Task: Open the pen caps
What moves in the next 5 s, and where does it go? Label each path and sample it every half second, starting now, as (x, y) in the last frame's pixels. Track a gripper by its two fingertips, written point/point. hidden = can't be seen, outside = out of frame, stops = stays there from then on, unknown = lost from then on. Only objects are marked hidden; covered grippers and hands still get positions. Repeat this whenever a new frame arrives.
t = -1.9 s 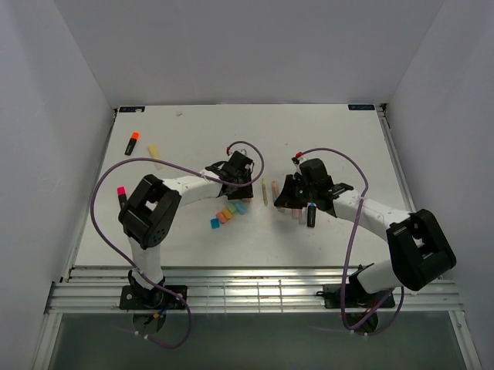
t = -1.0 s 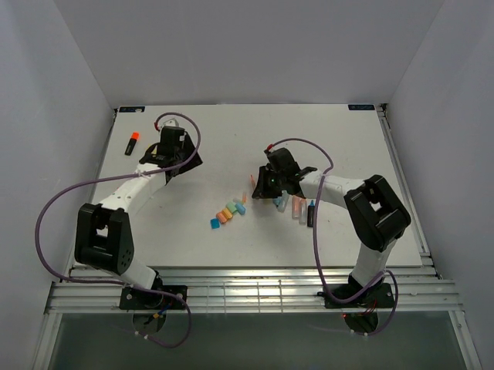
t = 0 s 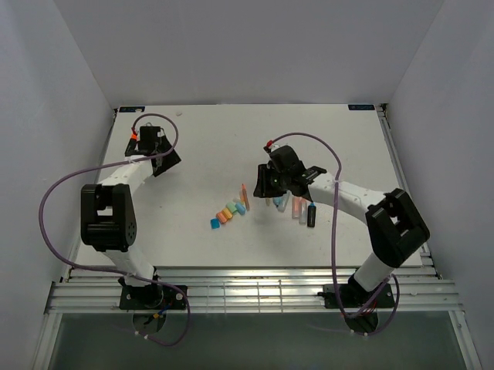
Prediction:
pale yellow highlighter: hidden (155, 156) (155, 156) (160, 160) (187, 153) (226, 192) (231, 196) (230, 194) (229, 198) (229, 201) (231, 204)
yellow cap: hidden hidden hidden hidden (188, 141) (227, 181) (231, 185) (227, 183) hidden hidden hidden
robot's left gripper: (164, 169)/(177, 161) (149, 165)/(161, 158) (150, 158)/(158, 154) (157, 159)/(161, 156) (184, 147)/(188, 145) (227, 191)/(231, 189) (231, 196)/(235, 194) (225, 197)/(237, 191) (222, 191)/(236, 186) (228, 189)/(234, 187) (230, 190)/(236, 189)
robot's right gripper: (254, 194)/(261, 194) (260, 207)/(267, 205) (262, 213)/(268, 211) (265, 210)/(271, 208) (263, 212)/(270, 210) (233, 212)/(245, 209) (223, 210)/(233, 208) (226, 209)/(228, 209) (227, 212)/(229, 211) (227, 217)/(229, 216) (229, 220)/(232, 219)

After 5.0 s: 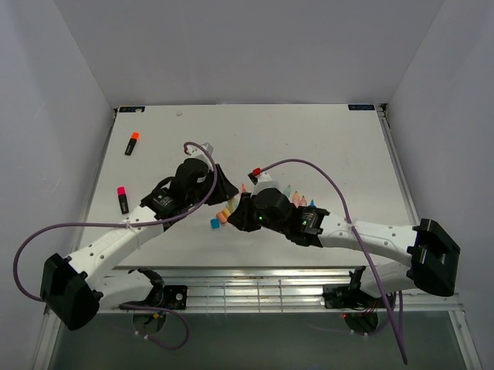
pale yellow highlighter: (231, 203) (235, 212) (251, 236) (309, 199) (315, 205) (320, 212) (321, 215) stops
robot's left gripper: (230, 190)/(236, 189) (230, 190)/(236, 189) (207, 163)/(214, 160) (200, 213)/(206, 211) (203, 223)/(209, 221) (203, 226)/(209, 223) (201, 228)/(210, 225) (198, 227)/(212, 222) (180, 196)/(203, 187) (139, 154)/(161, 146) (121, 140)/(142, 136)
robot's right gripper: (229, 220)/(231, 219) (233, 224)/(236, 224) (250, 246)/(253, 246) (305, 207)/(307, 207) (320, 218)/(322, 219) (320, 219)/(322, 220) (315, 221)/(320, 223) (310, 218)/(322, 223) (312, 211)/(331, 217) (296, 211)/(313, 212) (281, 226)/(295, 222)

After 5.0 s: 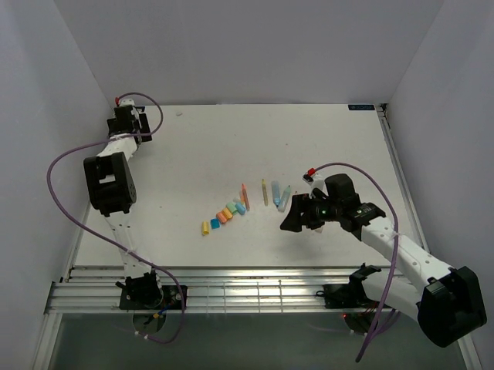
black highlighter with orange tip: hidden (131, 143) (131, 143) (132, 143) (133, 145) (146, 132) (230, 174) hidden hidden (254, 201) (256, 202)
bright orange cap: hidden (135, 136) hidden (136, 136) hidden (145, 122) (232, 162) (269, 190) hidden (251, 187) (252, 188)
robot's left gripper: (121, 140)/(142, 136) (114, 133)/(135, 132) (122, 139)/(141, 139) (127, 141)/(139, 141) (131, 143)/(137, 142) (142, 128)/(148, 126) (228, 169)/(234, 167) (264, 198)/(271, 195) (256, 198)/(263, 195) (250, 197)/(257, 194) (252, 198)/(259, 195)
robot's right gripper: (281, 226)/(295, 222) (280, 227)/(295, 223) (281, 227)/(295, 223) (281, 228)/(296, 223) (282, 226)/(296, 221) (284, 226)/(300, 221) (277, 213)/(291, 207) (257, 210)/(272, 204) (254, 213)/(268, 209) (259, 215)/(273, 212) (255, 213)/(267, 209)

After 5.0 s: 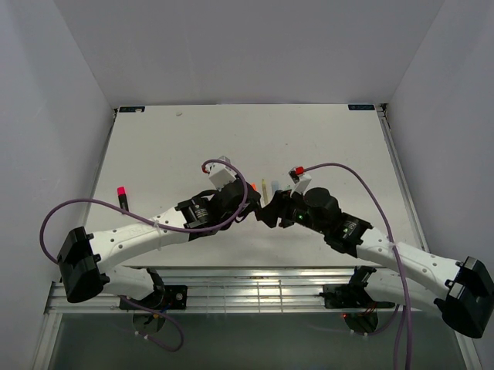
black highlighter with orange tip: (256, 202) (257, 204) (260, 214) (260, 213) (261, 211) (261, 210) (260, 209) (270, 223) (300, 208) (331, 208) (332, 219)
bright orange cap: (252, 188) (253, 190) (255, 200) hidden hidden hidden hidden hidden hidden (199, 230) (200, 232)
robot's left gripper: (252, 198)/(259, 195) (251, 199)/(259, 195) (240, 197)/(258, 192) (248, 202)/(261, 198) (252, 199)/(258, 197) (251, 193)/(257, 190) (249, 192)/(255, 188) (192, 159)/(197, 155) (190, 200)/(196, 197) (194, 230)/(200, 228) (194, 233)/(203, 228)
robot's right gripper: (255, 213)/(267, 209) (255, 213)/(257, 213) (258, 224)/(260, 223) (256, 224)/(258, 223) (256, 222)/(257, 221) (260, 218)/(262, 217) (259, 217)/(261, 216) (266, 249)/(268, 248) (299, 211)/(302, 212) (329, 211)/(331, 212) (329, 224)/(331, 225)

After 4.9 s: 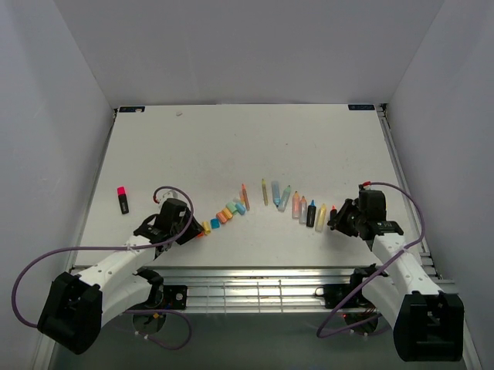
black highlighter with pink tip: (123, 200) (123, 200) (123, 200) (123, 200) (123, 200) (123, 200) (123, 200) (131, 188) (163, 192) (220, 212) (241, 218)
bright pink cap: (121, 190) (121, 190) (121, 190) (121, 190) hidden hidden hidden hidden hidden (236, 204) hidden
robot's left gripper: (194, 234)/(202, 229) (191, 233)/(206, 222) (183, 234)/(201, 221) (148, 207)/(167, 191) (109, 201)/(129, 187) (106, 202)/(129, 193) (113, 196)/(126, 192) (124, 193)/(130, 190) (162, 155)/(167, 152) (230, 206)/(235, 202) (240, 210)/(245, 206)
robot's right gripper: (329, 223)/(331, 224) (326, 225)/(332, 229) (322, 218)/(339, 228) (300, 218)/(316, 220) (286, 219)/(300, 216) (283, 224)/(297, 220) (285, 222)/(299, 216) (288, 220)/(303, 216) (284, 216)/(300, 213) (245, 222)/(259, 216) (235, 224)/(249, 219)

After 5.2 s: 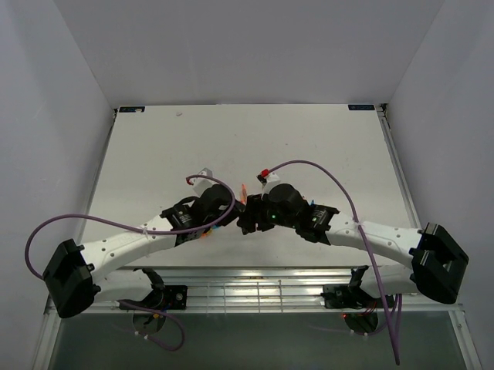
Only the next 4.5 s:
black highlighter with pink tip: (242, 218) (243, 217) (243, 222) (243, 225) (241, 220) (260, 212) (296, 206) (322, 205) (330, 214) (339, 222)
bright pink cap: hidden hidden (236, 211) (236, 213) hidden hidden hidden hidden hidden (191, 230)
robot's left gripper: (239, 210)/(244, 206) (231, 210)/(240, 202) (234, 209)/(241, 204) (236, 209)/(241, 205) (235, 209)/(240, 206) (216, 175)/(222, 172) (193, 171)/(199, 167) (188, 216)/(194, 213) (185, 234)/(190, 230) (186, 233)/(193, 226)
robot's right gripper: (237, 222)/(249, 219) (241, 218)/(242, 218) (241, 225)/(243, 224) (239, 225)/(244, 224) (236, 227)/(238, 227) (238, 227)/(240, 226) (260, 227)/(263, 226) (334, 207)/(337, 209) (348, 229)/(351, 231) (341, 226)/(344, 228)

